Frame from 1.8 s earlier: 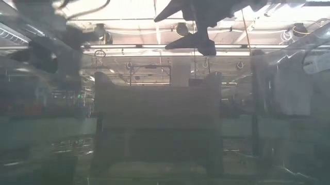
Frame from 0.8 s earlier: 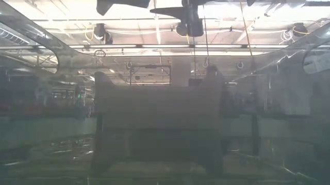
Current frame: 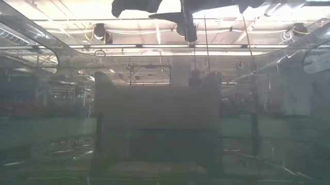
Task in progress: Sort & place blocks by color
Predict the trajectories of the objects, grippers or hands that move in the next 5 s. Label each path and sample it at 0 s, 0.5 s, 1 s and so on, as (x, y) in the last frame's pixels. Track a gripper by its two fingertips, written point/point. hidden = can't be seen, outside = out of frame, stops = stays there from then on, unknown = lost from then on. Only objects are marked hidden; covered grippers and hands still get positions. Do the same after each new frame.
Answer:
blue cylinder block: (154, 3) (155, 8) (160, 33) hidden hidden hidden hidden hidden (299, 122) stops
robot's left gripper: (157, 9)/(161, 1) (156, 14)/(163, 1) (154, 17)/(161, 2) (114, 55)/(123, 49) (94, 64)/(104, 60) (96, 63)/(107, 59) (101, 61)/(112, 56) (93, 62)/(104, 56) (1, 70)/(22, 66) outside/(3, 108) outside/(3, 125)
robot's right gripper: outside/(151, 12) (149, 3)/(151, 10) (157, 33)/(159, 39) (174, 12)/(175, 21) outside outside outside outside outside outside outside

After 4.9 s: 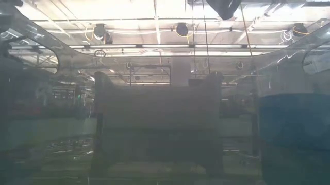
robot's left gripper: outside/(3, 125) (6, 113)/(22, 111) (94, 37)/(103, 30) outside outside outside outside outside outside (185, 6)/outside outside
robot's right gripper: outside outside outside/(177, 5) outside outside/(185, 7) outside outside outside outside (194, 15)/(196, 15) (195, 38)/(199, 41)

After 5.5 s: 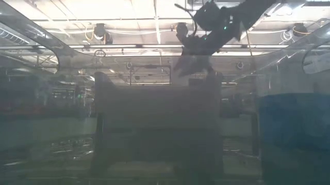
robot's left gripper: outside outside outside outside outside outside outside outside (135, 38)/(147, 24) (84, 74)/(100, 75) (73, 103)/(92, 103)
robot's right gripper: (176, 70)/(180, 74) (170, 80)/(175, 84) (162, 75)/(166, 79) (165, 85)/(170, 89) (165, 86)/(169, 89) (167, 89)/(172, 92) (167, 94)/(172, 97) (163, 91)/(172, 96) (171, 52)/(177, 61) (196, 26)/(202, 36) (203, 30)/(209, 38)

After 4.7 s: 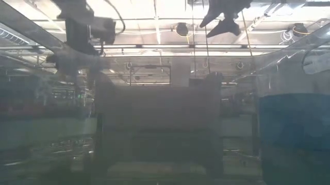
blue triangular block: hidden hidden hidden hidden hidden hidden hidden (129, 68) (148, 13) (150, 1) hidden
robot's left gripper: (73, 87)/(91, 90) (69, 106)/(88, 106) (72, 111)/(89, 110) (76, 118)/(83, 118) (81, 115)/(86, 115) (90, 106)/(90, 106) (97, 106)/(97, 106) (131, 59)/(131, 59) (141, 7)/(141, 7) outside outside
robot's right gripper: (201, 27)/(207, 35) (203, 32)/(210, 40) (204, 49)/(211, 57) (202, 49)/(210, 57) (202, 48)/(209, 57) (202, 48)/(209, 57) (202, 48)/(209, 57) (202, 47)/(208, 56) (190, 26)/(193, 35) outside outside

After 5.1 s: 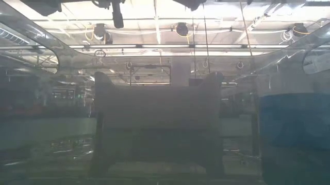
robot's left gripper: outside outside outside outside outside outside outside (154, 9)/outside (157, 13)/outside outside outside
robot's right gripper: outside outside outside outside outside outside outside/(161, 2) outside outside outside outside

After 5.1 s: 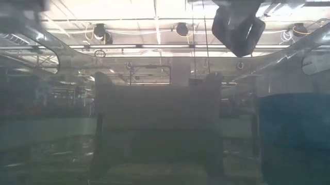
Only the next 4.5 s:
blue cylinder block: (298, 122) (287, 121) stops

